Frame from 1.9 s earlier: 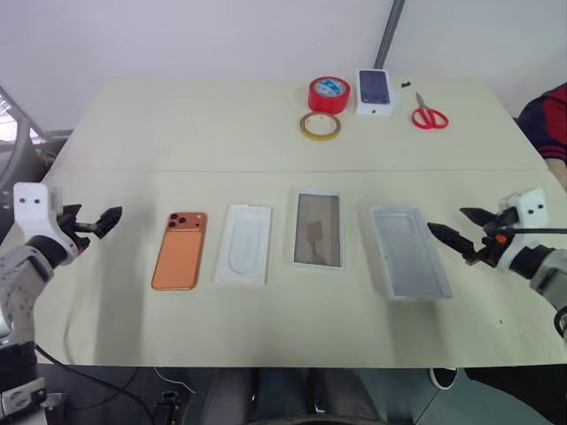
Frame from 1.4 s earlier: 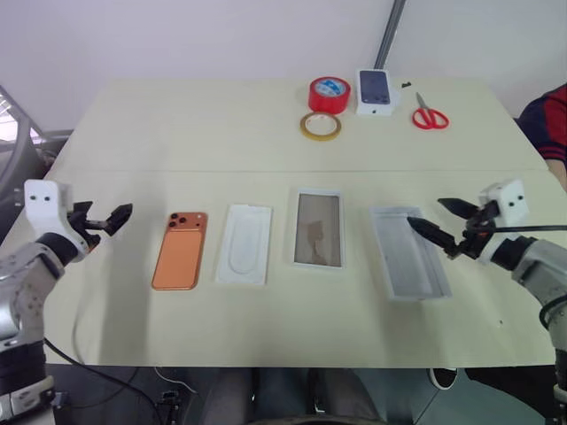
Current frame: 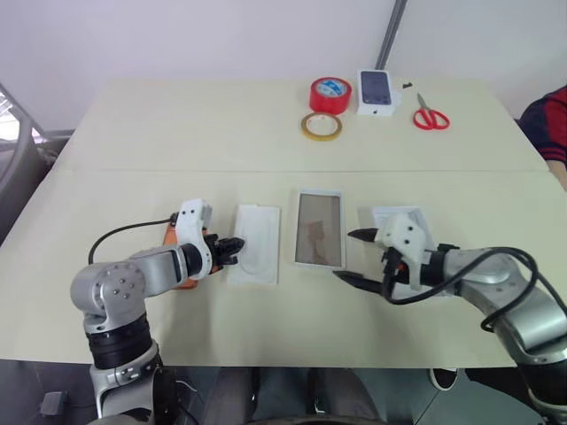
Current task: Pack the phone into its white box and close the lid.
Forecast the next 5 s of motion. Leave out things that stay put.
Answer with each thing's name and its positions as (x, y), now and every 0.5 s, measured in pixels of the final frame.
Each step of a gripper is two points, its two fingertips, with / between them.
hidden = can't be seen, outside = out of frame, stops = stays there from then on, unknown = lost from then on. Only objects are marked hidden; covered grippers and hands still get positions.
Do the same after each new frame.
white insert tray: (254, 244) (255, 231) (256, 217) (264, 209) (284, 227) (292, 236) stops
white box base with brown interior: (318, 229) (310, 232) (302, 235) (296, 237) stops
left gripper: (245, 242)/(241, 247) (244, 228)/(240, 237) (243, 215)/(238, 227) (250, 206)/(245, 221) (274, 217)/(269, 226) (262, 228)/(246, 223) (245, 248)/(223, 233) (243, 263)/(223, 244) (237, 246)/(215, 230) (221, 233)/(199, 224) (213, 241)/(190, 242)
right gripper: (333, 272)/(347, 234) (317, 276)/(326, 240) (301, 279)/(306, 247) (293, 274)/(299, 238) (317, 260)/(324, 226) (310, 233)/(315, 218) (293, 220)/(296, 217) (295, 227)/(298, 223) (286, 237)/(288, 233) (273, 237)/(275, 233) (253, 245)/(255, 240)

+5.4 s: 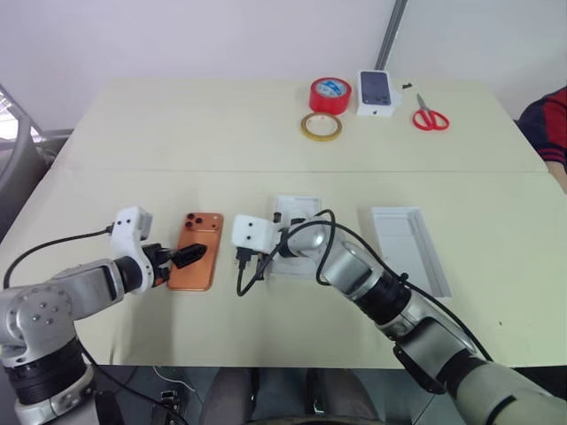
orange phone: (196, 251) (213, 248) (216, 248) (217, 247) (220, 242) (249, 237) (278, 232) (298, 231) (296, 234) (295, 236) (312, 241)
white insert tray: (296, 236) (296, 236) (296, 236) (296, 236) (296, 236) (296, 236) (296, 236) (296, 236) (296, 236) (296, 236) (313, 241)
white box base with brown interior: (296, 237) (296, 237) (296, 237) (296, 237) (296, 237) (296, 237) (296, 237) (296, 237) (296, 237) (296, 237) (313, 242)
left gripper: (206, 247)/(183, 256) (225, 242)/(203, 251) (226, 238)/(209, 249) (221, 241)/(209, 250) (217, 239)/(211, 247) (246, 234)/(240, 242) (274, 229)/(269, 236) (289, 226)/(282, 232) (261, 221)/(244, 221) (254, 224)/(239, 223) (287, 235)/(285, 238)
right gripper: (237, 251)/(239, 246) (238, 251)/(240, 246) (238, 251)/(240, 247) (238, 252)/(240, 248) (239, 253)/(241, 249) (282, 247)/(284, 243) (324, 240)/(326, 237) (350, 235)/(351, 233) (348, 235)/(350, 232) (337, 238)/(338, 235) (338, 249)/(340, 245)

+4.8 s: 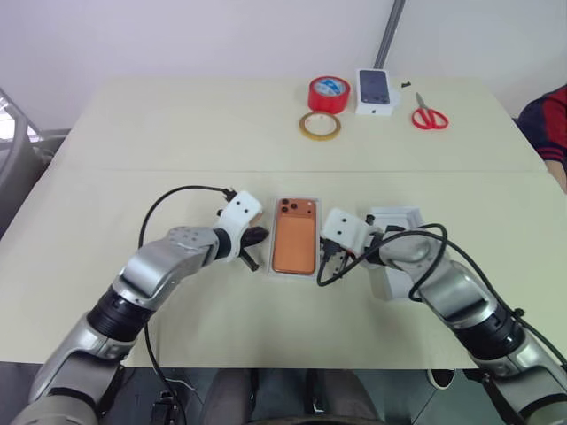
orange phone: (295, 236) (340, 251) (381, 271) (383, 270) (378, 269) (377, 268) stops
white insert tray: (296, 236) (340, 251) (381, 272) (383, 271) (379, 269) (377, 269) stops
white box base with brown interior: (296, 237) (340, 251) (382, 272) (384, 271) (380, 269) (378, 269) stops
white box lid with orange phone picture: (410, 253) (426, 260) (445, 263) (448, 262) (443, 260) (442, 251) (412, 222) (335, 236) (342, 241) (350, 247) (355, 251)
left gripper: (268, 232)/(267, 236) (314, 242)/(312, 245) (352, 264)/(350, 266) (346, 265)/(344, 268) (307, 257)/(305, 260) (298, 271)/(296, 274) (291, 254)/(289, 257) (286, 237)/(284, 240) (314, 240)/(312, 243) (342, 243)/(340, 246) (343, 241)/(341, 244)
right gripper: (321, 243)/(322, 240) (366, 259)/(367, 256) (407, 277)/(409, 274) (410, 271)/(415, 266) (413, 272)/(434, 260) (406, 260)/(425, 251) (392, 226)/(399, 225) (327, 235)/(334, 232) (352, 232)/(358, 229) (377, 229)/(382, 226) (385, 236)/(388, 234)

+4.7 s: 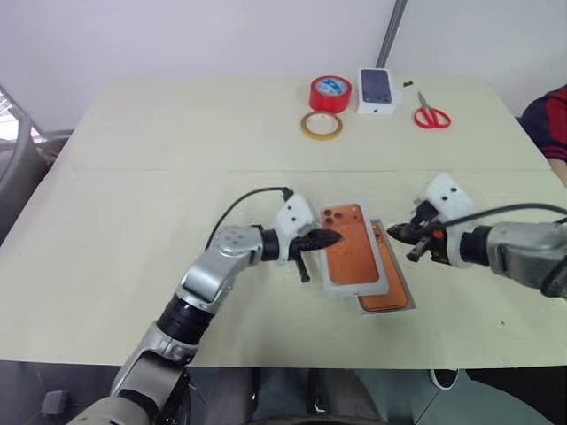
white box lid with orange phone picture: (352, 248) (357, 254) (362, 260) (364, 264) (358, 267) (360, 268) (371, 265) (381, 261) (386, 262) (388, 263) (390, 263)
left gripper: (342, 236)/(340, 238) (343, 245)/(341, 248) (344, 255)/(342, 257) (341, 260)/(339, 263) (321, 260)/(319, 263) (324, 266)/(322, 269) (336, 264)/(334, 267) (345, 258)/(343, 261) (349, 256)/(347, 259) (352, 256)/(351, 259) (355, 257)/(354, 260)
right gripper: (386, 232)/(389, 229) (385, 239)/(388, 236) (384, 246)/(386, 244) (385, 249)/(387, 246) (390, 245)/(393, 242) (387, 244)/(390, 241) (392, 247)/(395, 244) (403, 249)/(406, 246) (409, 254)/(412, 252) (412, 256)/(415, 253) (415, 256)/(418, 253)

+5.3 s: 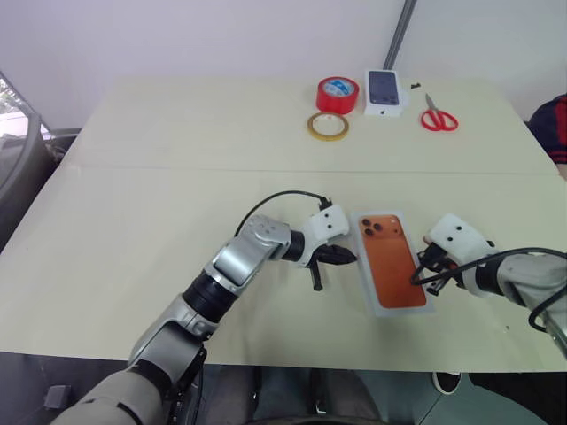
left gripper: (357, 258)/(355, 260) (356, 259)/(354, 262) (350, 243)/(348, 246) (359, 273)/(357, 275) (364, 267)/(362, 269) (364, 261)/(362, 264) (363, 261)/(361, 264) (363, 259)/(361, 261) (366, 255)/(364, 258) (366, 256)/(364, 259) (357, 254)/(355, 256)
right gripper: (416, 256)/(419, 253) (415, 256)/(417, 253) (414, 252)/(416, 250) (416, 267)/(419, 265) (423, 265)/(426, 262) (423, 263)/(426, 260) (423, 264)/(426, 261) (424, 265)/(427, 262) (425, 267)/(428, 265) (426, 272)/(428, 269) (422, 266)/(425, 264)

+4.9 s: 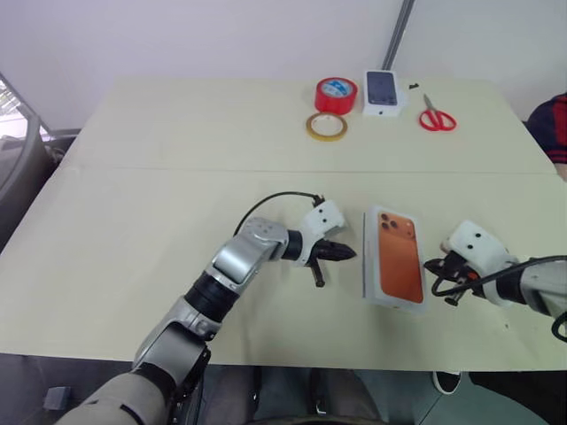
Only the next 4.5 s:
white box lid with orange phone picture: (397, 259) (390, 259) (387, 258) (388, 258) (388, 258) (386, 258) (385, 259) (384, 259) stops
left gripper: (357, 253)/(355, 256) (356, 255)/(354, 258) (356, 255)/(354, 258) (357, 255)/(355, 258) (358, 254)/(356, 257) (354, 254)/(353, 257) (352, 252)/(350, 255) (362, 240)/(360, 242) (317, 228)/(316, 230) (245, 195)/(243, 197)
right gripper: (423, 266)/(426, 263) (416, 268)/(419, 266) (415, 267)/(418, 265) (415, 272)/(418, 269) (415, 270)/(418, 267) (414, 268)/(416, 266) (415, 268)/(418, 266) (410, 279)/(412, 276) (401, 260)/(403, 257) (415, 208)/(417, 205)

